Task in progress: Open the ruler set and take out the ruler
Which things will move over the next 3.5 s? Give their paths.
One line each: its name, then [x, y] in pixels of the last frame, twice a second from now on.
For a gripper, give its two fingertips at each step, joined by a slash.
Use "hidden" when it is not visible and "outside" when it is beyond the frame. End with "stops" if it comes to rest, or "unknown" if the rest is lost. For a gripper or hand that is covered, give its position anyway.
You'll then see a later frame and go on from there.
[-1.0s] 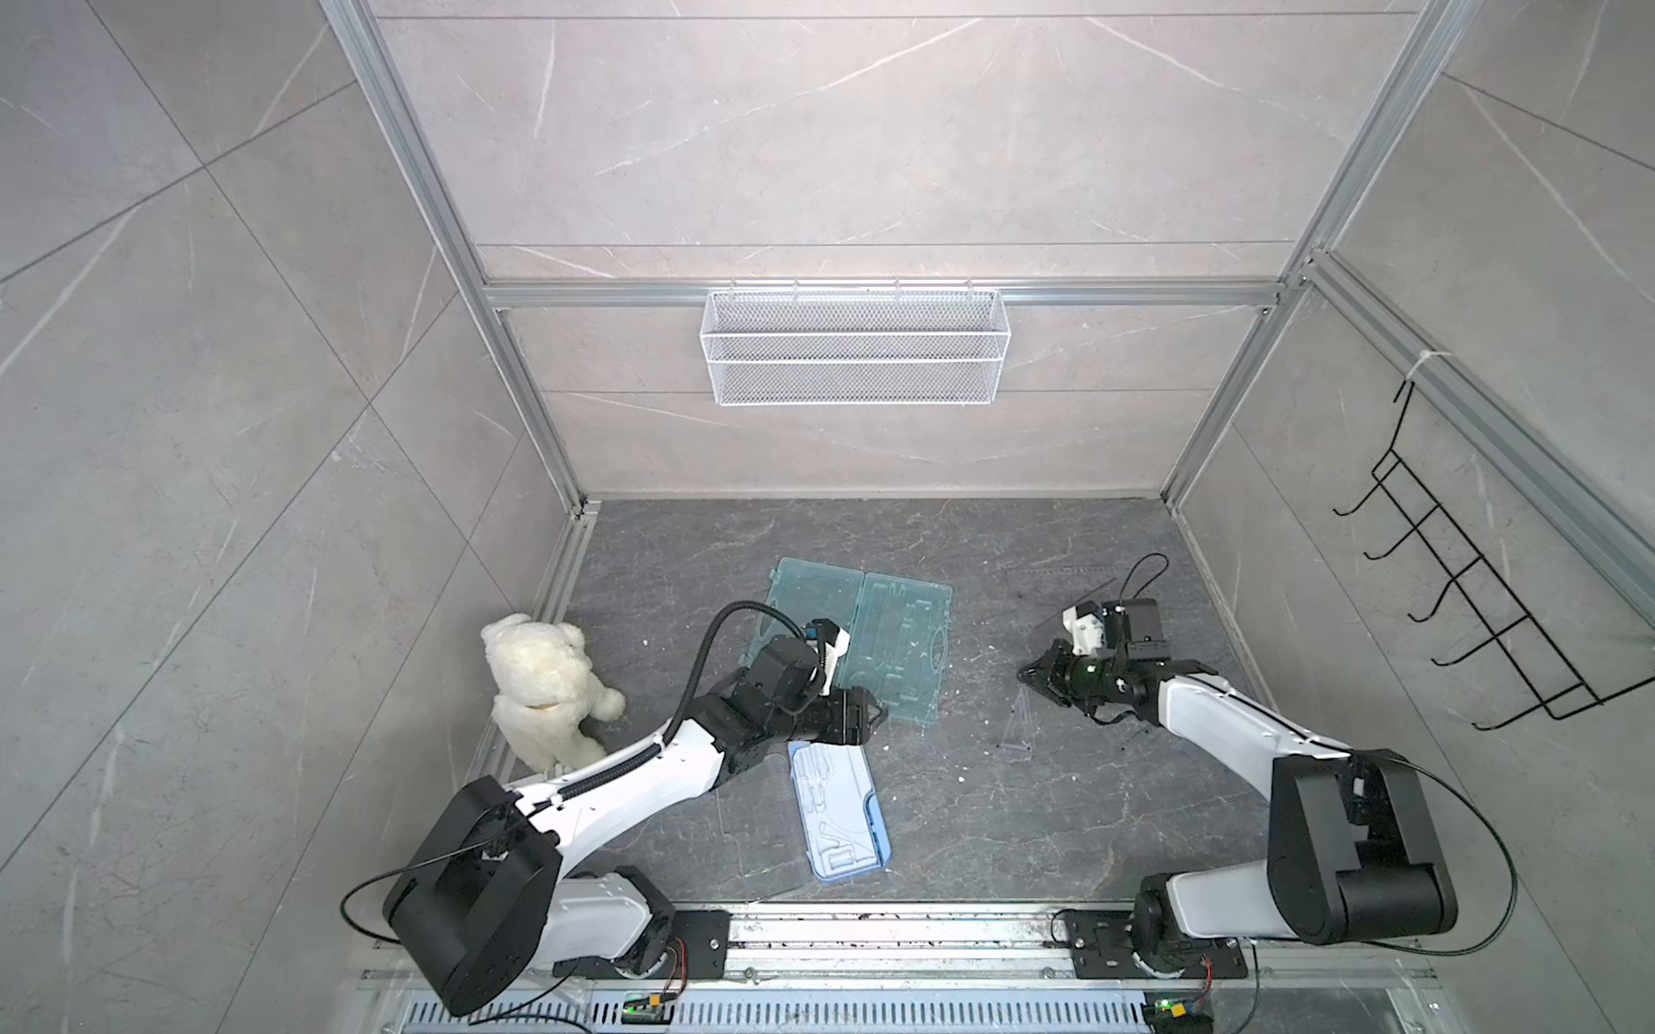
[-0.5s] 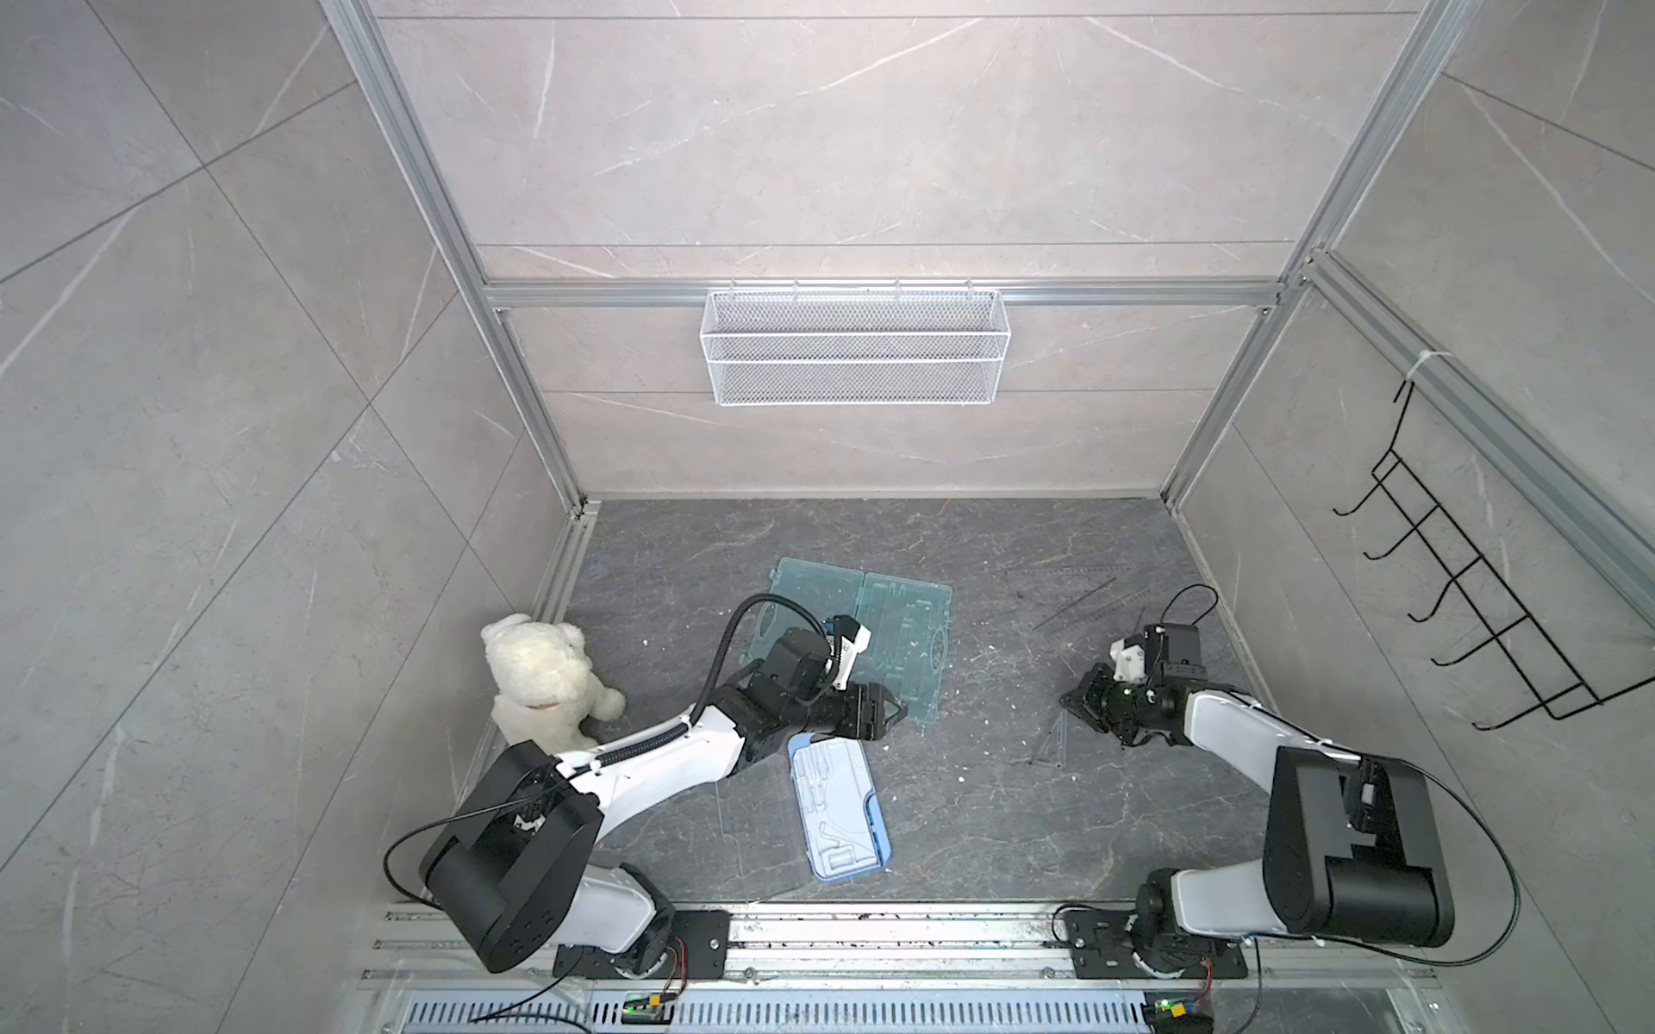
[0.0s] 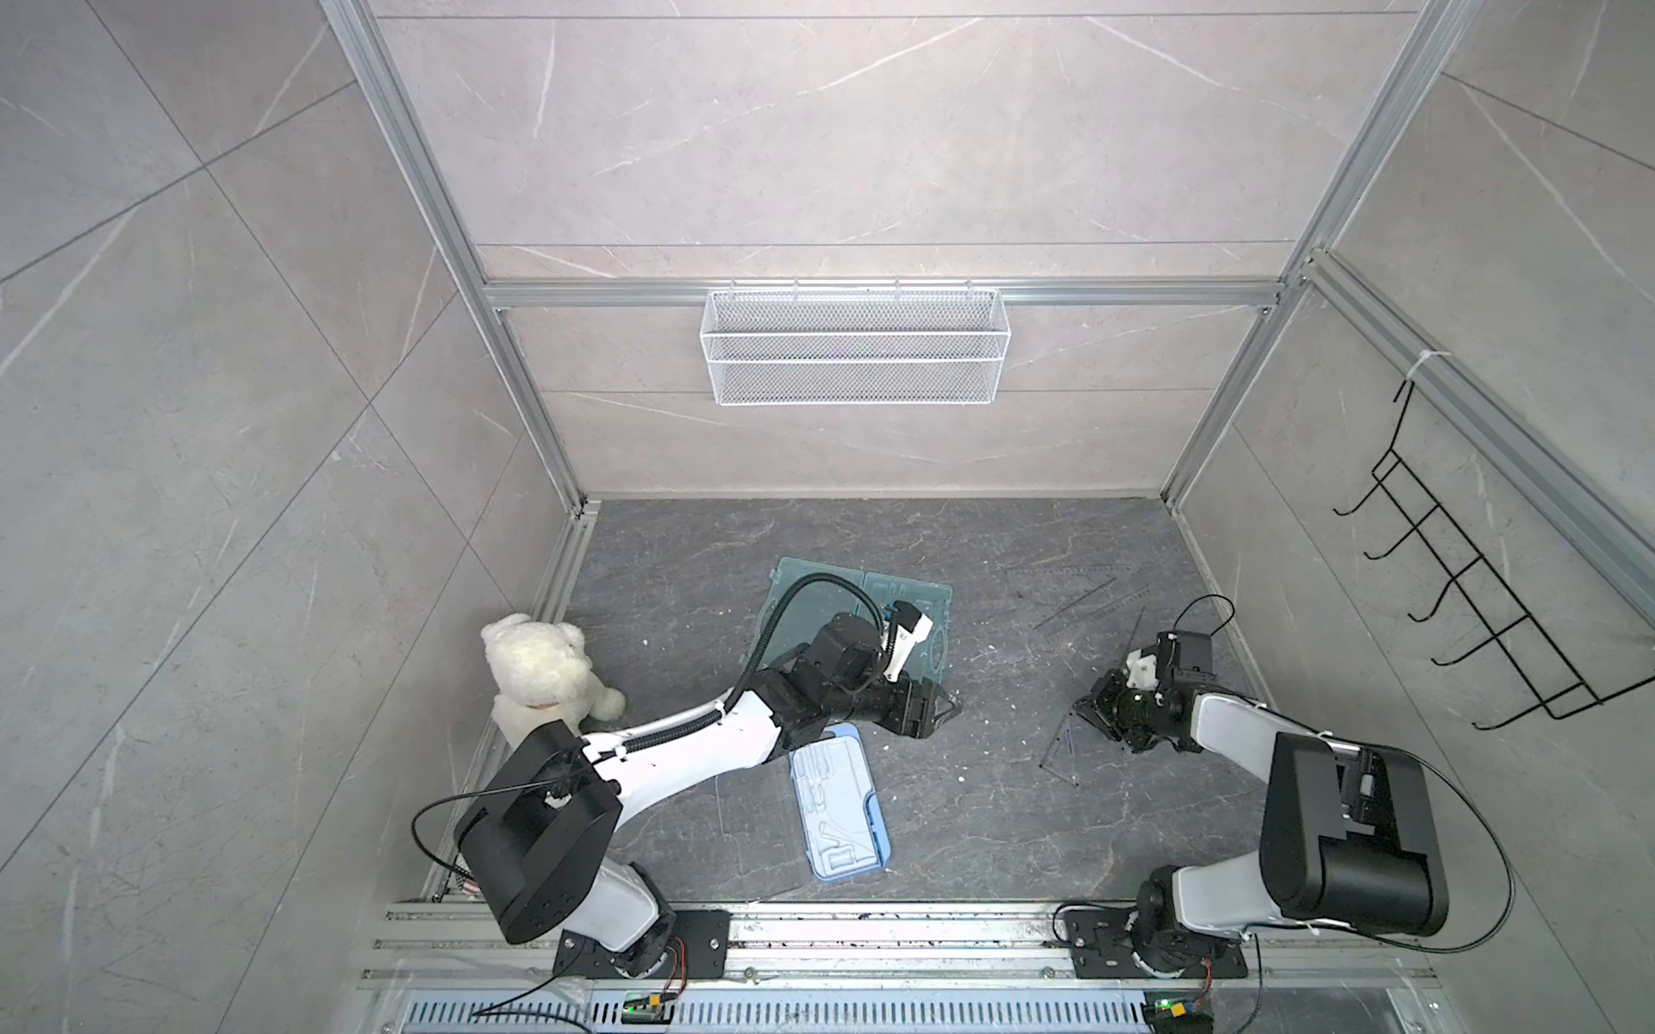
robot's left gripper: [926, 693]/[960, 707] [915, 687]/[956, 703] [695, 575]/[753, 567] [633, 659]/[696, 649] [639, 651]/[701, 646] [628, 651]/[689, 644] [635, 656]/[695, 651] [648, 651]/[706, 649]
robot's right gripper: [1074, 705]/[1079, 711] [1077, 691]/[1092, 706] [1042, 608]/[1068, 613] [1058, 632]/[1124, 642] [1050, 635]/[1115, 638] stops

